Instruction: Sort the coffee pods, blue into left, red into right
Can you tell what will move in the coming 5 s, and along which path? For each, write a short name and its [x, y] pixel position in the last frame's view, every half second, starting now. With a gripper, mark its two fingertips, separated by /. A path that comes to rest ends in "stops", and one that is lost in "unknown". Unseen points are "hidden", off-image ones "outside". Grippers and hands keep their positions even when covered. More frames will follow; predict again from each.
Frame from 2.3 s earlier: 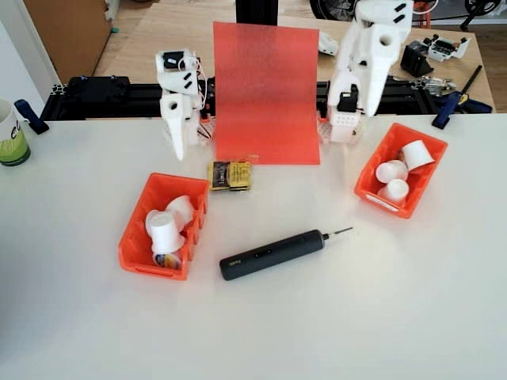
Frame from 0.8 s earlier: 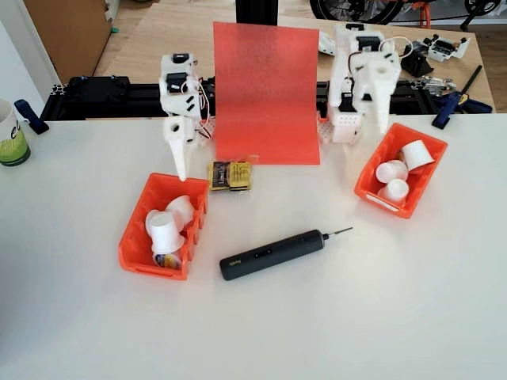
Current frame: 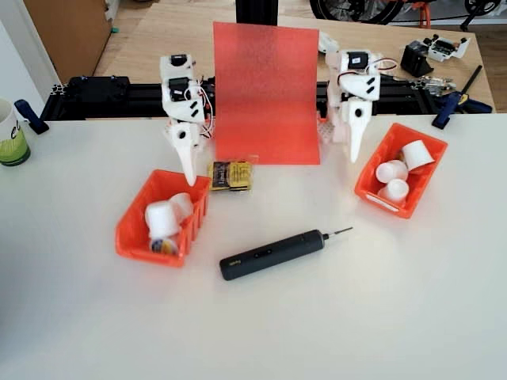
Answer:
large orange bin: [163, 218] [168, 188] [176, 177] [180, 184] stops
white coffee pod: [163, 219] [126, 168] [120, 166] stops
coffee pod with blue and yellow lid: [164, 245] [163, 178] hidden hidden hidden hidden hidden hidden hidden hidden hidden
yellow and black packet: [231, 176] [233, 172] [238, 174] stops
left gripper: [191, 185]/[193, 182] [186, 180]/[189, 177] [182, 169]/[185, 167] [183, 167]/[187, 164] [184, 169]/[188, 166] [186, 170]/[189, 167] [182, 153]/[185, 151] [176, 135]/[181, 136] [168, 147]/[181, 156] [162, 160]/[180, 163] [156, 170]/[170, 167]
right gripper: [353, 162]/[351, 159] [347, 172]/[345, 169] [349, 154]/[346, 151] [346, 152]/[343, 149] [344, 155]/[341, 152] [341, 164]/[338, 160] [338, 165]/[336, 162] stops

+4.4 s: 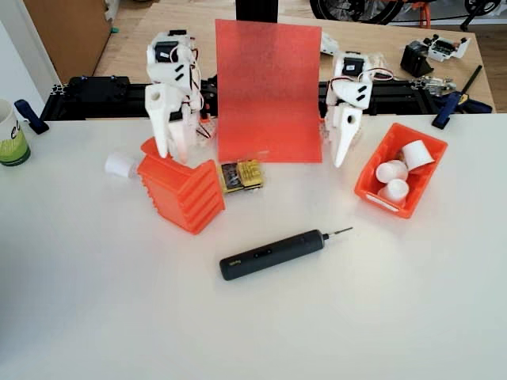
large orange bin: [181, 185] [180, 187] [174, 180] [171, 190] [170, 204] [168, 218] [168, 237] [170, 253] [181, 248] stops
white coffee pod: hidden hidden hidden hidden hidden [187, 199] [189, 218] [192, 234] [195, 226] stops
white coffee pod: hidden hidden hidden hidden hidden [174, 222] [176, 241] [178, 260] [182, 253] stops
left gripper: [163, 157]/[183, 162] [157, 167]/[172, 166] [159, 175]/[167, 170] [160, 200]/[167, 192] [161, 229]/[167, 218] [162, 259]/[167, 245] [160, 277]/[166, 261] [162, 296]/[168, 279] [174, 297]/[185, 270] [142, 248]/[161, 225] [135, 212]/[149, 195]
right gripper: [337, 167]/[335, 164] [337, 167]/[334, 164] [336, 166]/[334, 163] [336, 165]/[334, 162] [336, 163]/[334, 160] [336, 161]/[334, 158] [333, 158]/[331, 155] [331, 156]/[329, 153] [332, 152]/[330, 149] [325, 149]/[322, 145] [291, 150]/[288, 141]

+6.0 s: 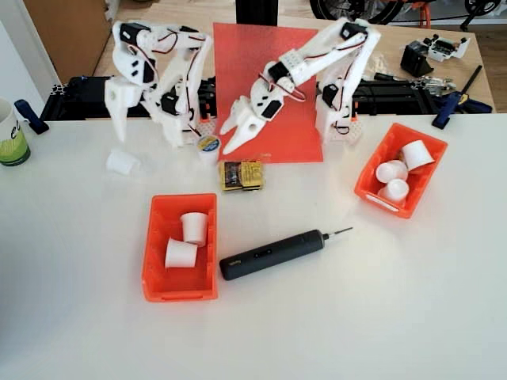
coffee pod with blue and yellow lid: [208, 149] [208, 149] [208, 150] [204, 151] [194, 150] [188, 171] [183, 210] [174, 225] stops
left gripper: [122, 142]/[127, 135] [101, 148]/[143, 135] [97, 155]/[139, 143] [99, 161]/[140, 150] [104, 165]/[143, 151] [108, 168]/[146, 153] [106, 168]/[146, 154] [110, 171]/[149, 157] [103, 173]/[139, 164] [113, 173]/[145, 162] [134, 168]/[159, 154]
right gripper: [224, 153]/[220, 133] [214, 161]/[212, 132] [205, 163]/[200, 139] [204, 162]/[195, 143] [196, 161]/[186, 137] [196, 180]/[182, 154] [193, 213]/[176, 182] [185, 204]/[157, 168] [191, 192]/[159, 157] [197, 197]/[163, 162] [206, 202]/[169, 167]

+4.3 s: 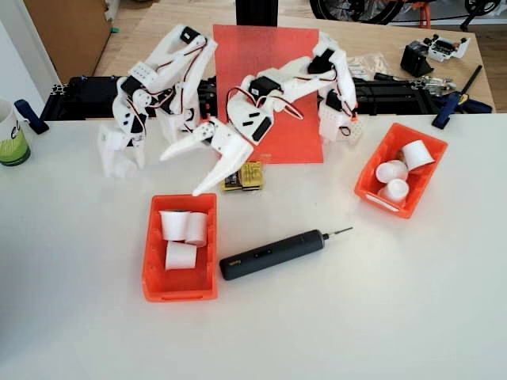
white coffee pod: [121, 165] [119, 165] [120, 164] [119, 165] [120, 164] [120, 164] [120, 164] [120, 164] [119, 165] [125, 160] [158, 158]
left gripper: [108, 177]/[142, 168] [121, 167]/[150, 154] [164, 178]/[181, 161] [150, 183]/[164, 167] [130, 181]/[156, 164] [113, 178]/[154, 159] [109, 176]/[148, 156] [108, 175]/[143, 156] [109, 178]/[136, 165] [117, 173]/[138, 160] [147, 172]/[172, 157]
right gripper: [193, 195]/[161, 159] [203, 201]/[167, 166] [209, 204]/[172, 167] [209, 205]/[172, 169] [207, 211]/[170, 176] [204, 218]/[168, 184] [190, 214]/[160, 178] [180, 210]/[153, 174] [181, 211]/[154, 176] [193, 207]/[161, 173] [233, 184]/[193, 152]

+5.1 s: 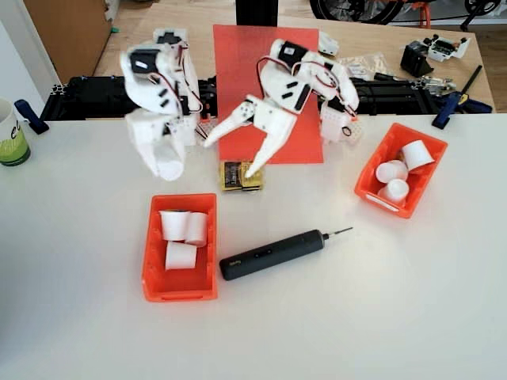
white coffee pod: [167, 161] [203, 213] [192, 274] stops
left gripper: [156, 176]/[182, 161] [192, 230]/[215, 212] [182, 229]/[212, 215] [165, 167]/[183, 160] [159, 140]/[167, 138] [163, 148]/[169, 148] [165, 146]/[171, 147] [169, 152]/[174, 152] [178, 181]/[183, 180] [184, 187]/[188, 185] [186, 185]/[189, 183]
right gripper: [246, 177]/[204, 146] [274, 173]/[227, 145] [283, 179]/[235, 152] [319, 164]/[284, 150] [368, 167]/[350, 160] [398, 192]/[377, 188] [407, 130]/[386, 134] [377, 166]/[362, 174] [358, 185]/[349, 188] [349, 184]/[344, 183] [344, 182]/[342, 180]

